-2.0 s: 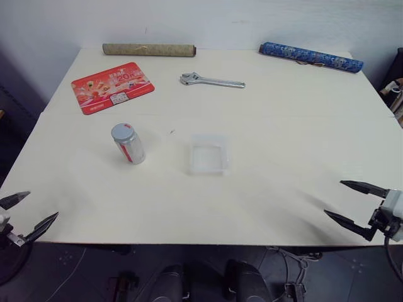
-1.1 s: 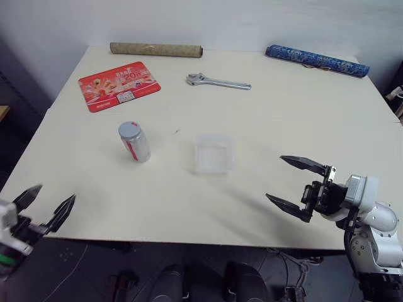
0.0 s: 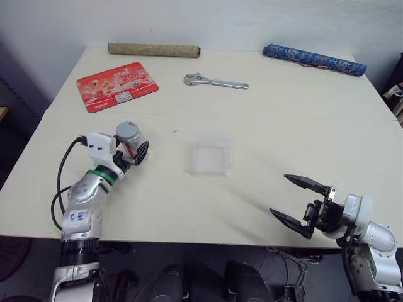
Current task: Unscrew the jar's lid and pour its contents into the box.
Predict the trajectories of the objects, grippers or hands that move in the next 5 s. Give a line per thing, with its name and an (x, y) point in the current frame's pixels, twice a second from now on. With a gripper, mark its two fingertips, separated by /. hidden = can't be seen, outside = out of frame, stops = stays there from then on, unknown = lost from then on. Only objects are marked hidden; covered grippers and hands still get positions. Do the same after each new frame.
silver jar: (133, 144) (136, 145) (186, 155) (195, 157) (200, 158) (196, 160) (196, 158) (203, 159) stops
gray jar lid with red mark: (127, 130) (129, 131) (183, 137) (193, 138) (199, 140) (196, 141) (197, 138) (203, 138) (202, 142) (203, 142) (206, 140)
left gripper: (121, 134)/(149, 141) (128, 132)/(153, 137) (201, 138)/(206, 162) (209, 139)/(214, 164) (214, 141)/(219, 166) (212, 142)/(217, 168) (213, 140)/(218, 164) (218, 140)/(224, 165) (218, 143)/(224, 167) (219, 142)/(225, 167) (220, 141)/(227, 166)
right gripper: (283, 175)/(269, 208) (284, 172)/(269, 205) (205, 111)/(195, 152) (194, 119)/(186, 150) (191, 122)/(184, 149) (201, 111)/(196, 147) (202, 103)/(196, 143) (191, 109)/(183, 147) (211, 110)/(207, 147) (205, 109)/(205, 149) (189, 114)/(186, 153)

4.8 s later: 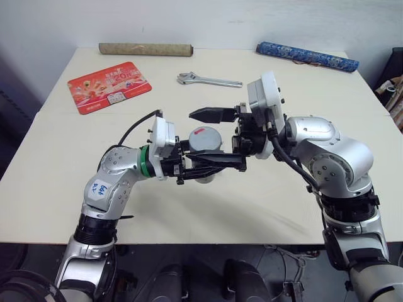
silver jar: (205, 160) (205, 159) (204, 158) (204, 157) (203, 156) (186, 140) (185, 125) (189, 112) (201, 111) (202, 107) (142, 115)
gray jar lid with red mark: (205, 140) (206, 139) (209, 132) (213, 125) (235, 104) (296, 159) (311, 172) (314, 174) hidden hidden (306, 173)
small brown pellet: hidden hidden hidden hidden hidden hidden hidden hidden (212, 153) (218, 161) (218, 166)
left gripper: (220, 142)/(227, 166) (220, 140)/(227, 165) (220, 141)/(226, 165) (220, 142)/(226, 166) (220, 142)/(225, 165) (199, 126)/(206, 147) (197, 117)/(203, 124) (201, 110)/(203, 100) (212, 117)/(221, 107) (213, 113)/(221, 103) (142, 114)/(161, 110)
right gripper: (188, 115)/(185, 155) (190, 113)/(186, 150) (195, 109)/(193, 140) (199, 105)/(200, 130) (222, 88)/(226, 103) (295, 145)/(283, 156) (296, 157)/(281, 173) (280, 158)/(265, 181) (275, 157)/(258, 180) (272, 157)/(256, 180) (267, 156)/(254, 185)

